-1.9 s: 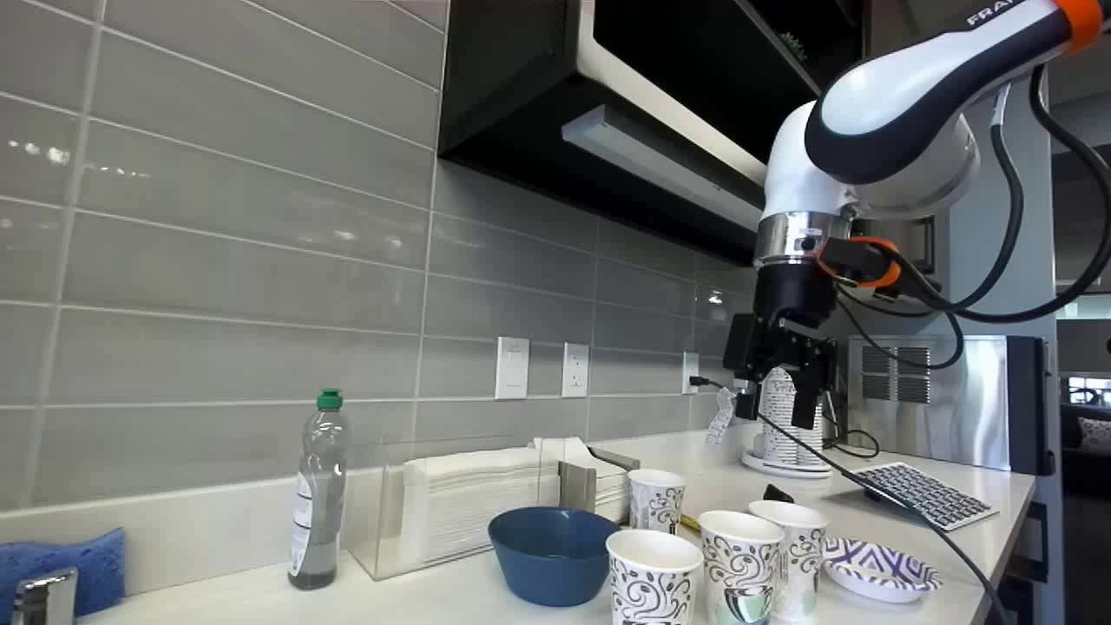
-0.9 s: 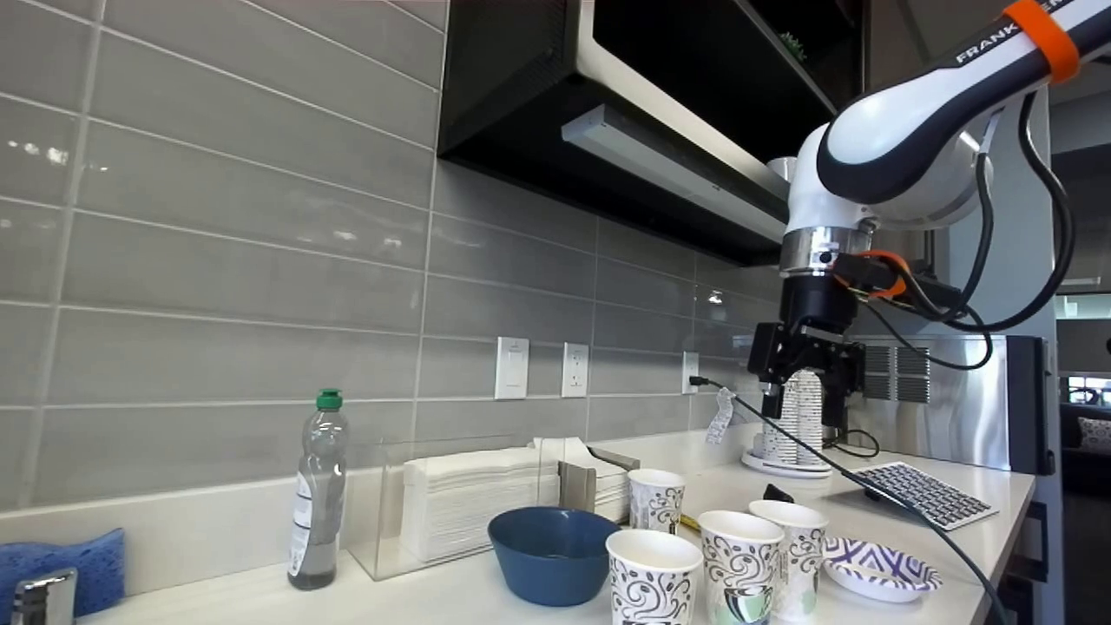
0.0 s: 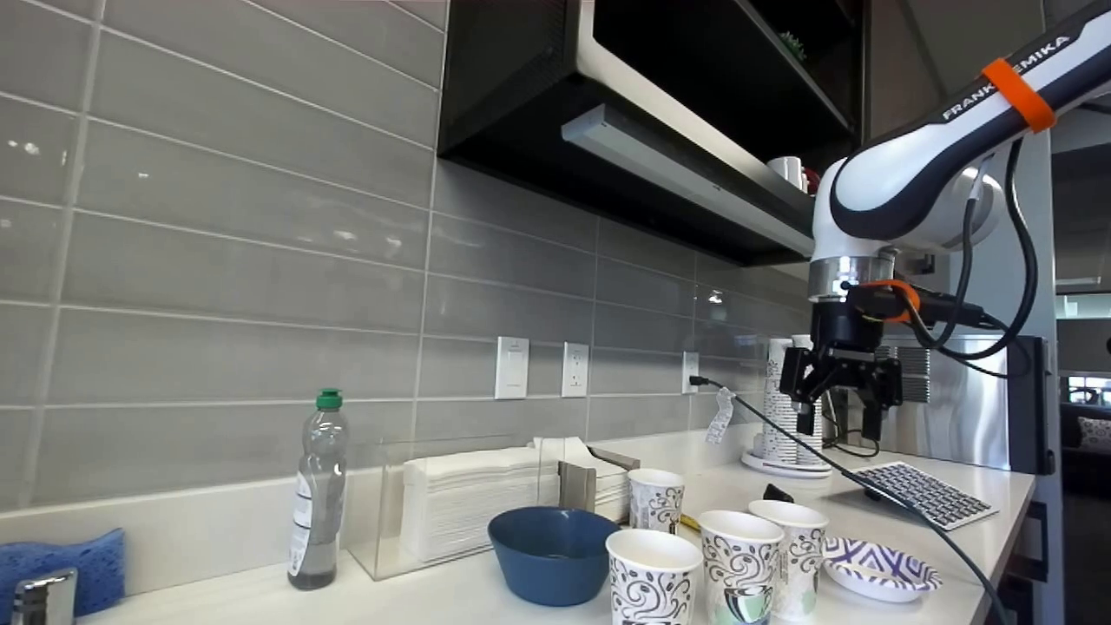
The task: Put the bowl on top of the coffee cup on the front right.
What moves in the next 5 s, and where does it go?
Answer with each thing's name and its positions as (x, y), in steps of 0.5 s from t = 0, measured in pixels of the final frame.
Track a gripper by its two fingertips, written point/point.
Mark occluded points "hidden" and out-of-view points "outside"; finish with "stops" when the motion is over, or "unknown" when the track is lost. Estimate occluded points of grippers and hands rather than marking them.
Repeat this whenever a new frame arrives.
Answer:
purple patterned paper bowl: (877, 569) (877, 569) (877, 569) (877, 569) (877, 569) (877, 569) (874, 569) (867, 561) (854, 527) (841, 483) (850, 467)
gripper: (867, 439)/(806, 434) (892, 475)/(826, 468) (894, 486)/(828, 479) (935, 521)/(871, 515) (937, 549)/(879, 545) (931, 563)/(881, 560) (917, 572)/(897, 570) (902, 558)/(898, 558) (887, 527)/(886, 527) (877, 481)/(876, 480) (875, 478)/(874, 477)

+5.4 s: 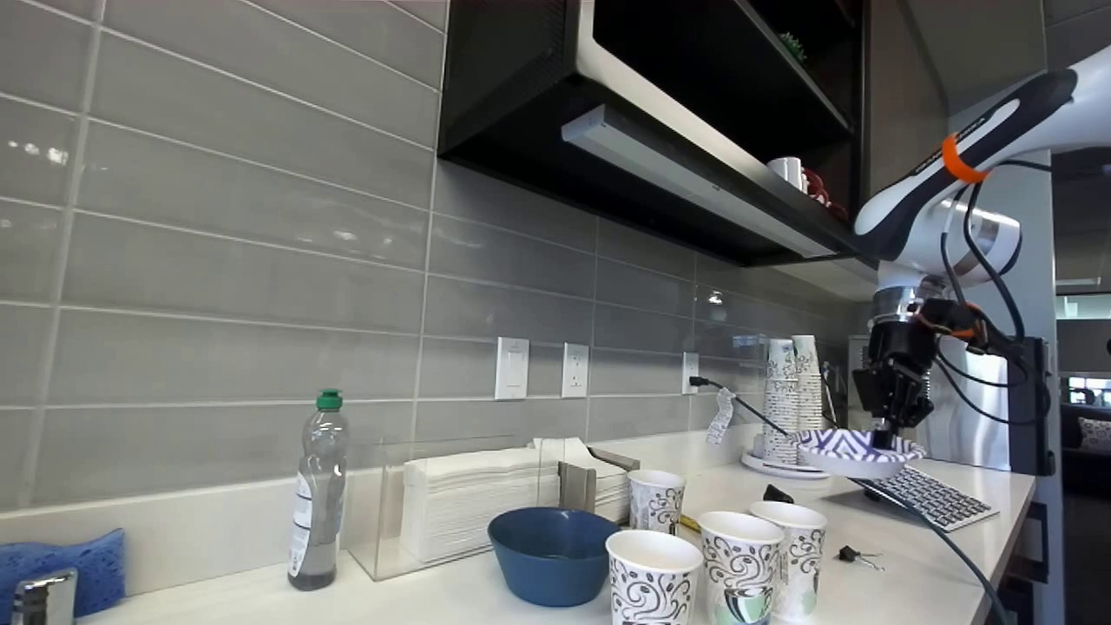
purple patterned paper bowl: (858, 453) (874, 437) (835, 455) (800, 469) (793, 478) (797, 483) stops
gripper: (884, 450)/(882, 449) (898, 437)/(897, 436) (861, 452)/(860, 451) (819, 465)/(818, 465) (814, 474)/(812, 473) (820, 480)/(819, 480) stops

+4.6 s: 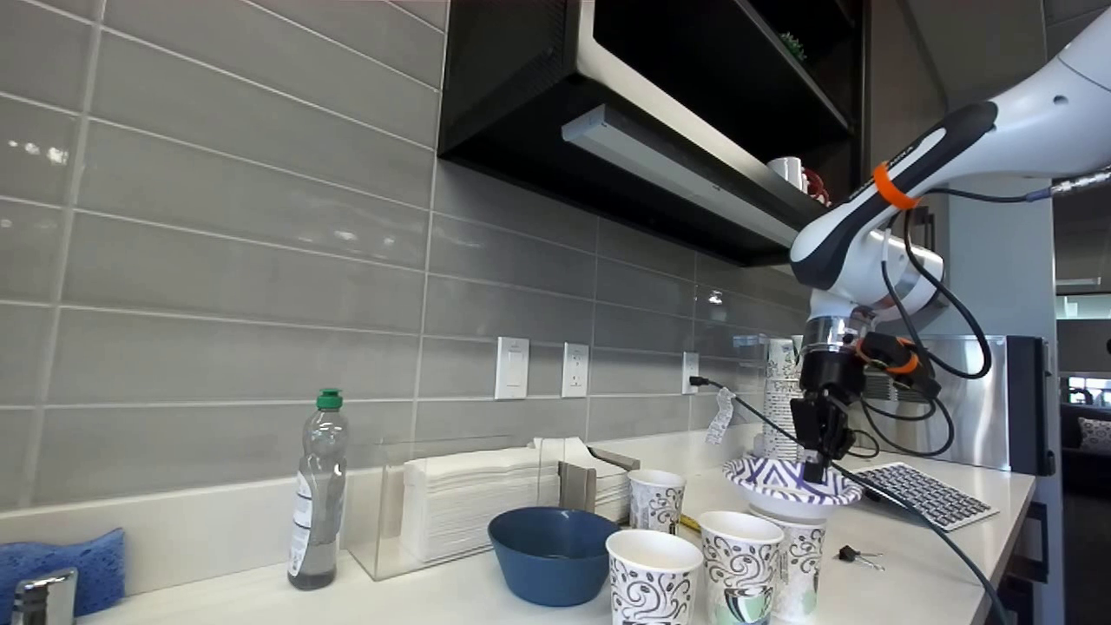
gripper: (814, 484)/(813, 483) (814, 486)/(813, 485) (821, 490)/(806, 480) (825, 489)/(803, 475) (816, 488)/(812, 485) (815, 487)/(814, 486) (813, 484)/(812, 483) (812, 482)/(811, 482) (810, 483)/(809, 482) (815, 486)/(805, 479) (829, 455)/(806, 436)

